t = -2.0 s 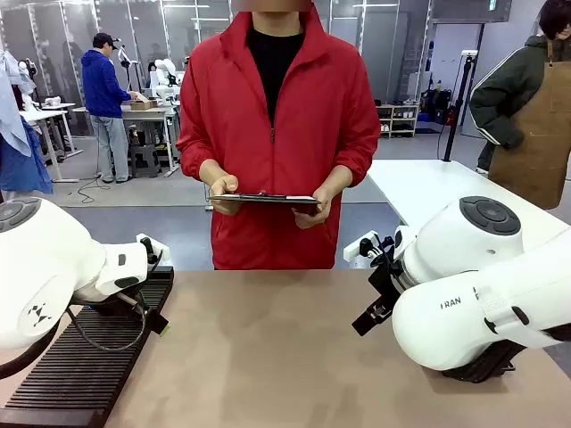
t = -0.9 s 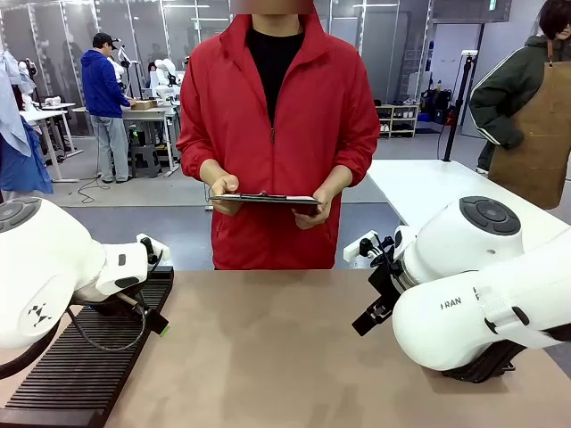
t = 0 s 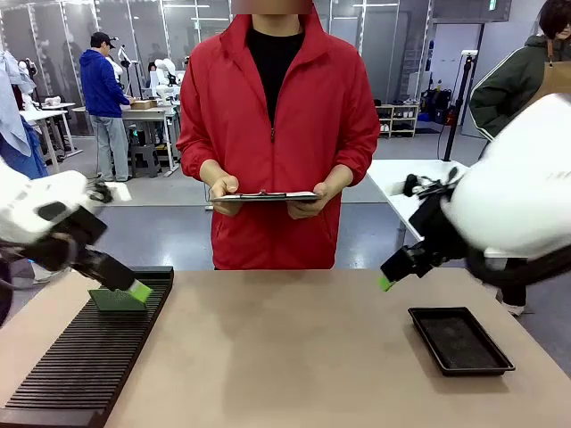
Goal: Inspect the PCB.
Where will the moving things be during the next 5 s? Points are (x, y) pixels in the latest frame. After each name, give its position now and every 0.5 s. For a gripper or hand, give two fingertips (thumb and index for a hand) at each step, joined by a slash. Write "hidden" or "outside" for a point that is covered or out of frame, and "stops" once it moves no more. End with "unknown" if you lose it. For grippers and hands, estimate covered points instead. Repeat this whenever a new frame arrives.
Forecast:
robot's left gripper: (147, 296)/(121, 285) (49, 261)/(48, 268) outside outside outside outside (33, 269)/(21, 239) (55, 275)/(49, 246) (53, 278)/(50, 248) (64, 296)/(81, 263) (81, 301)/(96, 270)
robot's right gripper: (416, 274)/(382, 285) (490, 275)/(479, 258) outside outside outside stops

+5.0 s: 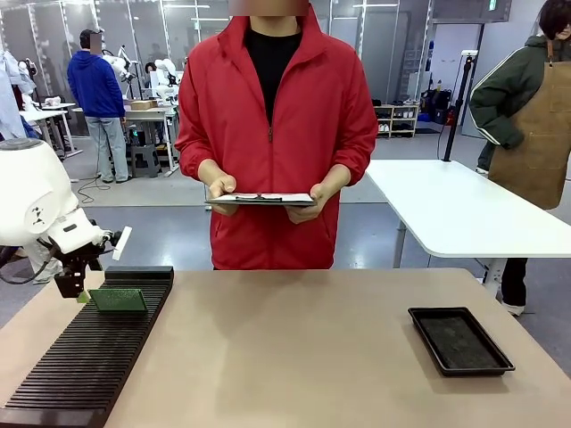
green circuit board: (118, 300) (118, 300) (118, 299) (118, 299) (115, 284) (113, 270) (110, 264) (134, 245) (151, 224) (161, 214) (163, 216)
clipboard with white paper: (260, 199) (260, 198) (260, 198) (260, 198) (261, 198) (262, 199) (265, 200) (268, 197) (271, 195) (276, 194) (278, 195)
red pen: (259, 194) (258, 194) (258, 193) (259, 193) (260, 194) (261, 194) (264, 195) (266, 192) (270, 189) (275, 189) (277, 190)
hand on the left: (229, 189)/(231, 205) (229, 188)/(231, 204) (228, 187)/(230, 203) (228, 187)/(230, 204) (229, 188)/(231, 204) (230, 188)/(232, 204) (232, 188)/(235, 204) (233, 187)/(236, 202) (235, 186)/(239, 200) (238, 185)/(242, 200) (240, 185)/(244, 200)
robot's left gripper: (81, 301)/(96, 270) (93, 304)/(97, 292) (95, 304)/(99, 295) (97, 300)/(98, 299) (77, 268)/(78, 267) (85, 277)/(84, 277) (92, 277)/(92, 277) (117, 262)/(118, 262) (144, 229)/(144, 230) (157, 220)/(157, 221) (157, 221)/(157, 222)

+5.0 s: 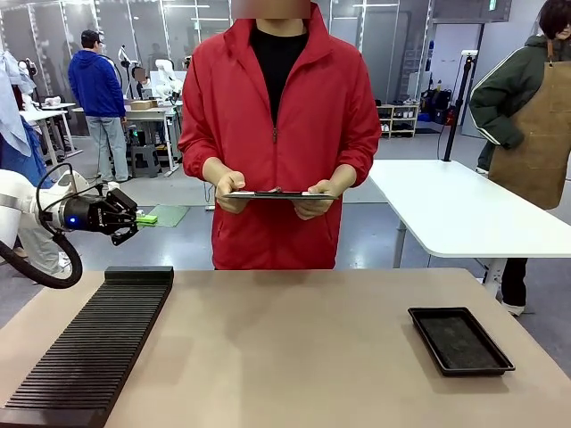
green circuit board: (163, 216) (163, 216) (163, 216) (163, 216) (163, 215) (166, 214) (174, 210) (179, 205) (199, 193) (240, 170) (281, 148)
clipboard with white paper: (278, 195) (285, 192) (300, 189) (303, 186) (301, 186) (291, 188) (293, 193) (294, 198) (293, 198) (293, 194) (293, 190)
red pen: (277, 190) (282, 187) (295, 185) (297, 182) (293, 181) (284, 184) (287, 191) (289, 197) (288, 198) (288, 192) (287, 187)
hand on the left: (240, 185)/(244, 200) (231, 186)/(235, 201) (181, 198)/(185, 212) (161, 202)/(166, 212) (166, 207)/(151, 212) (167, 206)/(152, 209) (174, 202)/(160, 207) (180, 196)/(167, 201) (197, 184)/(185, 190) (231, 165)/(220, 172) (265, 145)/(255, 154)
hand on the right: (310, 190)/(294, 202) (314, 186)/(301, 199) (327, 182)/(316, 197) (329, 179)/(318, 194) (323, 176)/(312, 193) (314, 177)/(304, 195) (319, 183)/(309, 203) (321, 187)/(312, 208) (321, 187)/(313, 209) (321, 184)/(312, 205) (320, 181)/(310, 201)
robot's left gripper: (157, 221)/(157, 222) (157, 221)/(157, 222) (157, 221)/(157, 222) (157, 221)/(157, 222) (157, 221)/(157, 222) (155, 214)/(156, 228) (151, 206)/(153, 233) (144, 201)/(147, 237) (136, 201)/(140, 237) stops

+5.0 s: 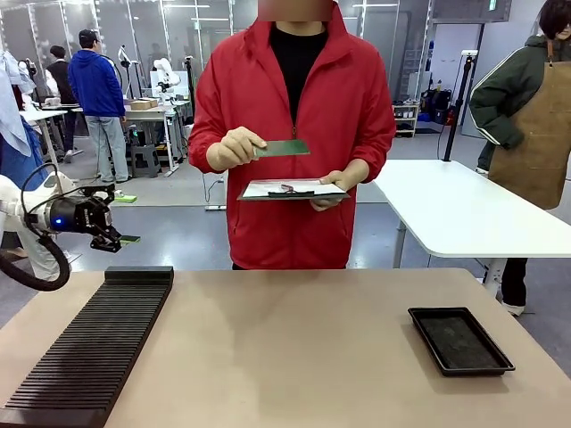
green circuit board: (281, 148) (290, 132) (297, 126) (295, 129) (296, 138) (303, 146) (335, 140) (335, 168) (337, 182) (344, 177) (353, 176)
clipboard with white paper: (293, 190) (294, 184) (297, 186) (300, 187) (304, 187) (311, 191) (319, 193) (302, 197) (297, 199) (302, 200) (314, 198)
red pen: (287, 187) (290, 181) (293, 183) (295, 185) (299, 185) (305, 188) (313, 190) (297, 195) (293, 197) (297, 198) (309, 197)
hand on the left: (265, 145)/(255, 154) (274, 128)/(266, 139) (279, 125)/(271, 135) (274, 124)/(273, 134) (277, 136)/(276, 143) (284, 142)/(283, 150) (310, 136)/(318, 144) (319, 163)/(325, 171) (321, 176)/(322, 186) (327, 172)/(328, 182) (340, 171)/(344, 180)
hand on the right: (320, 181)/(310, 201) (322, 177)/(310, 195) (326, 179)/(315, 197) (329, 179)/(317, 198) (331, 179)/(319, 199) (336, 182)/(325, 202) (344, 185)/(334, 203) (330, 188)/(318, 207) (324, 190)/(312, 209) (331, 190)/(321, 210) (343, 190)/(331, 210)
robot's left gripper: (136, 201)/(140, 238) outside outside outside stops
robot's right gripper: outside outside outside outside outside outside outside outside outside (556, 280)/(569, 228) (471, 223)/(478, 164)

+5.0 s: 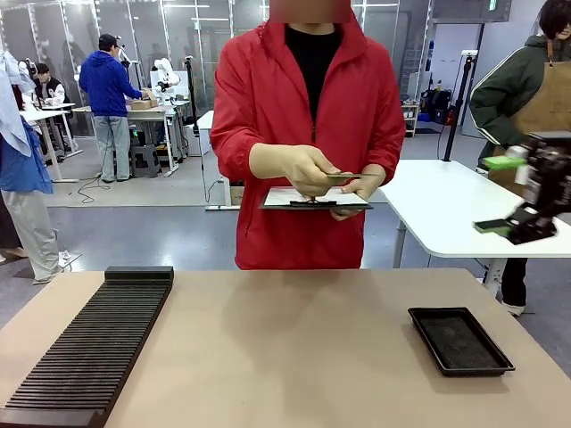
green circuit board: (353, 176) (362, 183) (364, 185) (364, 184) stops
red pen: (309, 197) (317, 194) (319, 195) (319, 195) (318, 196) (317, 197) (319, 198) (321, 198) (318, 199) (310, 203) (308, 203)
hand on the left: (340, 171)/(344, 180) (346, 177)/(349, 186) (348, 179)/(351, 188) (348, 179)/(351, 188) (346, 178)/(351, 186) (344, 170)/(348, 182) (345, 174)/(348, 184) (345, 174)/(348, 184) (345, 174)/(349, 184) (347, 157)/(347, 195) (333, 154)/(339, 198)
robot's right gripper: (471, 223)/(478, 164) (405, 208)/(400, 152) (373, 206)/(370, 152) (359, 184)/(359, 169) (356, 173)/(356, 171) (354, 176)/(354, 175) stops

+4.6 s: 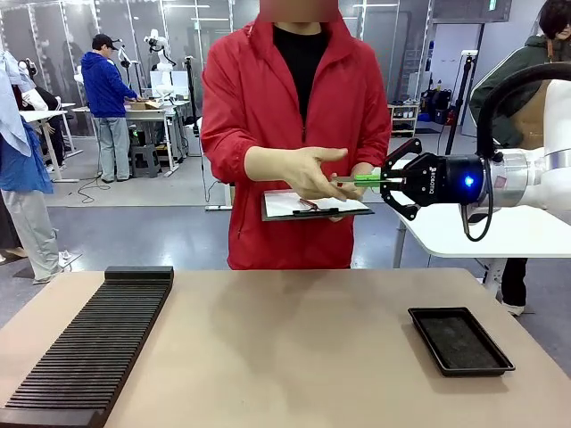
green circuit board: (363, 180) (363, 180) (363, 180) (370, 187) (402, 219) (435, 251) (456, 275) (459, 287) (461, 301) (457, 320) (448, 327)
clipboard with white paper: (314, 204) (314, 204) (314, 204) (315, 203) (319, 197) (322, 192) (317, 188) (297, 187) (281, 186) (283, 186) (291, 187)
red pen: (309, 203) (308, 203) (308, 203) (307, 199) (304, 180) (301, 160) (295, 150) (287, 155) (280, 160) (281, 160) (288, 161)
hand on the left: (347, 152)/(346, 198) (330, 154)/(337, 199) (313, 155)/(327, 199) (299, 155)/(319, 196) (299, 147)/(314, 176) (299, 140)/(310, 157) (295, 137)/(303, 148) (285, 142)/(294, 153) (277, 146)/(286, 158) (279, 146)/(285, 160) (286, 147)/(292, 162)
hand on the right: (340, 193)/(329, 217) (340, 193)/(329, 217) (340, 193)/(329, 217) (340, 192)/(330, 215) (341, 186)/(333, 208) (343, 181)/(336, 201) (336, 178)/(331, 196) (319, 177)/(314, 195) (304, 176)/(300, 193) (306, 176)/(301, 193) (314, 177)/(308, 194)
robot's right gripper: (355, 180)/(355, 178) (355, 180)/(355, 178) (355, 180)/(355, 178) (355, 180)/(355, 178) (404, 216)/(404, 215) (452, 262)/(452, 261) (458, 287)/(458, 286) (459, 289)/(458, 288) (463, 314)/(463, 314) (456, 333)/(455, 332) (450, 340)/(447, 337)

